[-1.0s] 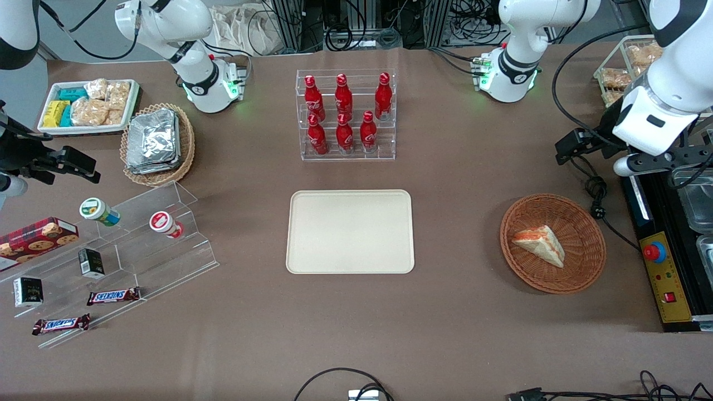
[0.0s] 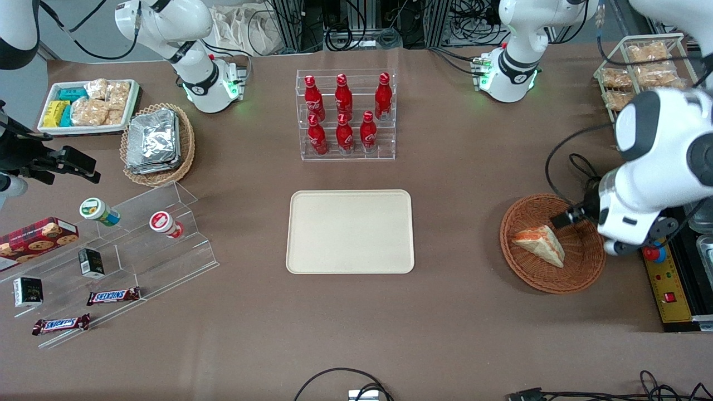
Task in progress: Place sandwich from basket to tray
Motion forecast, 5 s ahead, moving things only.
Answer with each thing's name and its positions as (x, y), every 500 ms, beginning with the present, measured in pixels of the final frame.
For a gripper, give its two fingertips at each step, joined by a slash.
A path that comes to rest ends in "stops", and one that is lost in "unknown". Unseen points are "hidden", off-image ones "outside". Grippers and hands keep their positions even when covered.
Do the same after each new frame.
triangular wrapped sandwich: (539, 244) (539, 244) (539, 244) (545, 244) (550, 243) (532, 241) (477, 237) (425, 239) (399, 240) stops
gripper: (556, 222)/(589, 206) (546, 257)/(568, 235) (538, 255)/(557, 232) (533, 250)/(548, 231) (539, 242)/(546, 234) (566, 232)/(572, 230) (509, 222)/(517, 222) (418, 223)/(424, 225) (396, 227)/(402, 228) (397, 227)/(403, 227) (393, 229)/(411, 231)

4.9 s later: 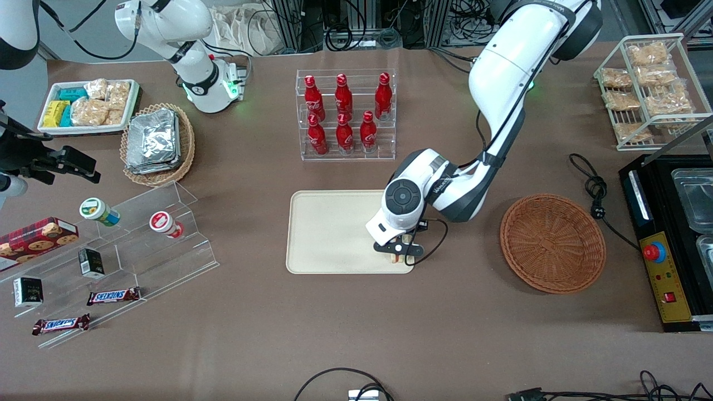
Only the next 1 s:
gripper: (394, 228)/(408, 229) (393, 233)/(427, 234) (473, 232)/(511, 228)

